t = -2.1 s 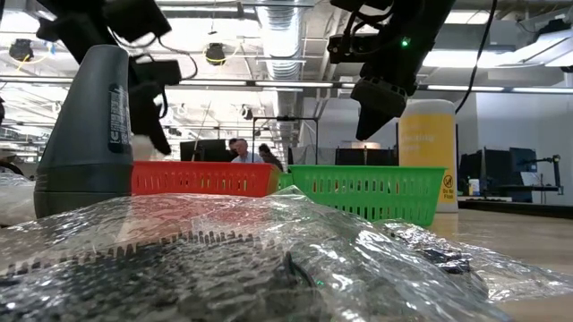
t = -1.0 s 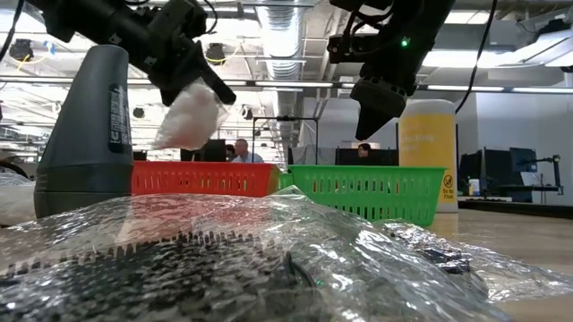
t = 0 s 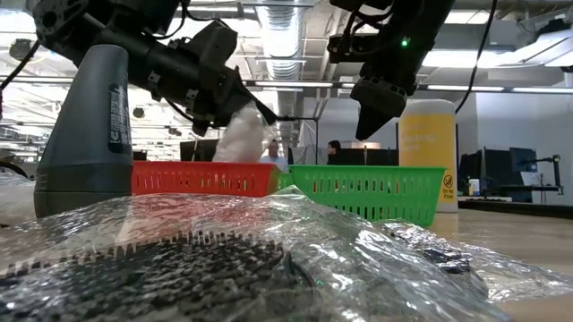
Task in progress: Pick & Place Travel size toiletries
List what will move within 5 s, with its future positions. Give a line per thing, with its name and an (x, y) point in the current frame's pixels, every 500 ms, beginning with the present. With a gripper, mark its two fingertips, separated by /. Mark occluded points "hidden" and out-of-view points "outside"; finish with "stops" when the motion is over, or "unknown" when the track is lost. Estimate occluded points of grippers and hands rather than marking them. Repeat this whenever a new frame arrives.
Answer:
clear bag of cotton balls: (242, 141) (248, 151) (255, 161) (258, 165) stops
robot's left gripper: (276, 120)/(276, 120) (278, 121)/(279, 121) (276, 112)/(280, 108) (215, 119)/(220, 117) (173, 158)/(179, 157) (158, 175)/(165, 175) (141, 184)/(151, 185) (124, 198)/(135, 200) (123, 206)/(126, 207) (130, 200)/(130, 200) (150, 172)/(150, 172)

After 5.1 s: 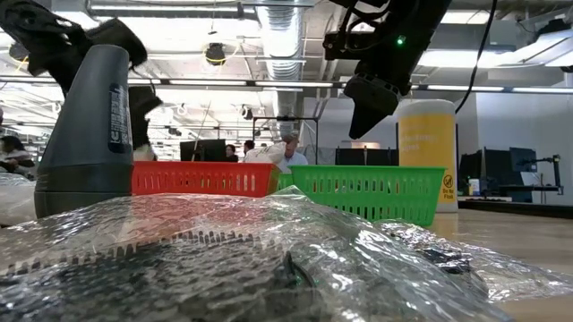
rectangular bag of cotton swabs: (128, 165) (155, 120) (181, 102) (201, 111) (218, 124) (231, 142) (238, 150) stops
robot's left gripper: (156, 163)/(156, 163) (196, 112)/(196, 112) (223, 88)/(223, 88) (244, 97)/(244, 97) (256, 102)/(256, 102) (270, 111)/(270, 111) (269, 117)/(271, 111) (264, 76)/(266, 68) (210, 97)/(210, 90) (138, 124)/(133, 116) (105, 148)/(98, 140)

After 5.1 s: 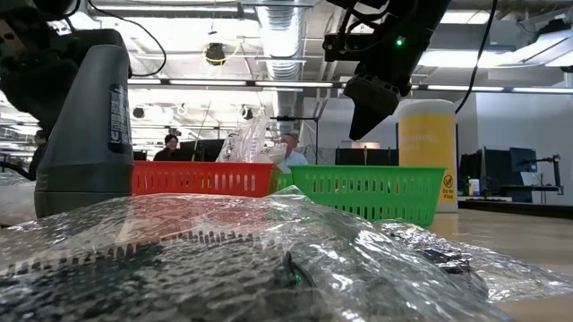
clear bag of cotton balls: (258, 165) (258, 165) (258, 165) (258, 165) (258, 165) (258, 165) (258, 165) (258, 165) (259, 165) (271, 165) (273, 165)
rectangular bag of cotton swabs: (242, 150) (242, 150) (242, 150) (242, 150) (242, 150) (242, 150) (242, 150) (242, 150) (244, 150) (259, 152) (260, 153)
clear bag of white cotton pads: (22, 199) (22, 199) (22, 199) (24, 198) (34, 191) (75, 160) (147, 88) (172, 116) (197, 140) (216, 148) (222, 156)
robot's left gripper: (98, 154)/(91, 146) (92, 173)/(86, 167) (90, 188)/(83, 183) (70, 202)/(67, 200) (74, 186)/(74, 186) (87, 128)/(87, 128) (154, 61)/(154, 61) (183, 88)/(183, 88) (203, 116)/(203, 116) (229, 133)/(229, 133) (230, 145)/(230, 145)

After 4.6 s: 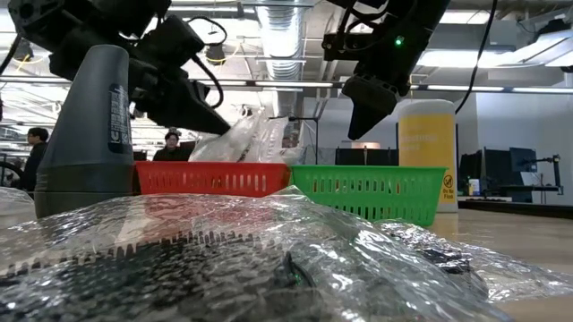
clear bag of white cotton pads: (219, 150) (223, 157) (221, 157) (216, 157) (210, 158) stops
clear bag of white cotton pads: (14, 208) (14, 208) (14, 208) (14, 208) (14, 208) (14, 208) (14, 208) (15, 209) (17, 212) (19, 214) (34, 197)
robot's left gripper: (232, 132)/(232, 132) (231, 145)/(230, 146) (236, 133)/(234, 134) (217, 99)/(214, 96) (159, 82)/(145, 71) (97, 101)/(77, 84) (65, 174)/(43, 162) (38, 193)/(12, 181) (15, 221)/outside outside (21, 184)/(21, 184)

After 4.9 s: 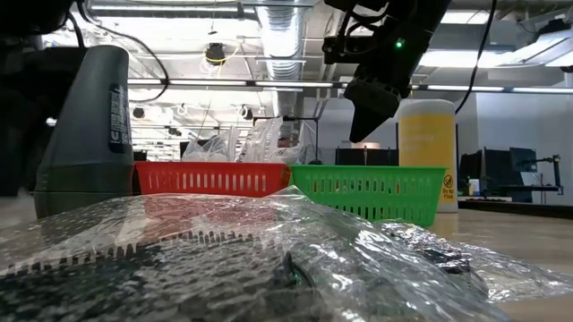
clear bag of white cotton pads: (27, 207) (60, 156) (130, 114) (177, 108) (191, 119) (200, 131) (197, 144) (195, 151) stops
robot's left gripper: (2, 205)/(2, 205) (101, 91)/(101, 91) (157, 80)/(157, 80) (194, 67)/(194, 67) (211, 96)/(211, 96) (219, 100)/(219, 100) (219, 131)/(219, 131) (223, 127)/(220, 126) (224, 83)/(214, 71) (189, 59)/(153, 22) (150, 53)/outside

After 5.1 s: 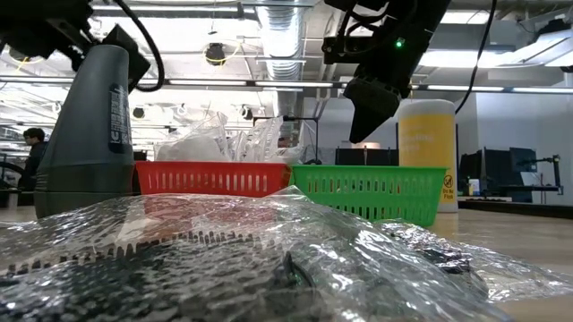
dark gray toiletry bottle: (90, 139) (90, 139) (90, 139) (89, 138) (88, 138) (87, 137) (95, 134) (139, 76) (195, 25) (225, 31) (233, 27)
robot's left gripper: (146, 63)/(83, 6) (146, 94)/(75, 30) (132, 101)/(52, 38) (135, 147)/(54, 99) (140, 174)/(54, 134) (153, 204)/(65, 183) (152, 204)/(99, 191) (188, 71)/(147, 32) (237, 26)/outside (254, 46)/(249, 26) (258, 33)/(256, 17)
robot's right gripper: (352, 142)/(355, 137) (352, 142)/(355, 137) (350, 142)/(353, 137) (349, 142)/(353, 137) (349, 142)/(353, 137) (349, 142)/(353, 137) (349, 142)/(353, 137) (347, 140)/(351, 135) (316, 120)/(320, 117) (279, 74)/(281, 74) (267, 17)/(269, 23)

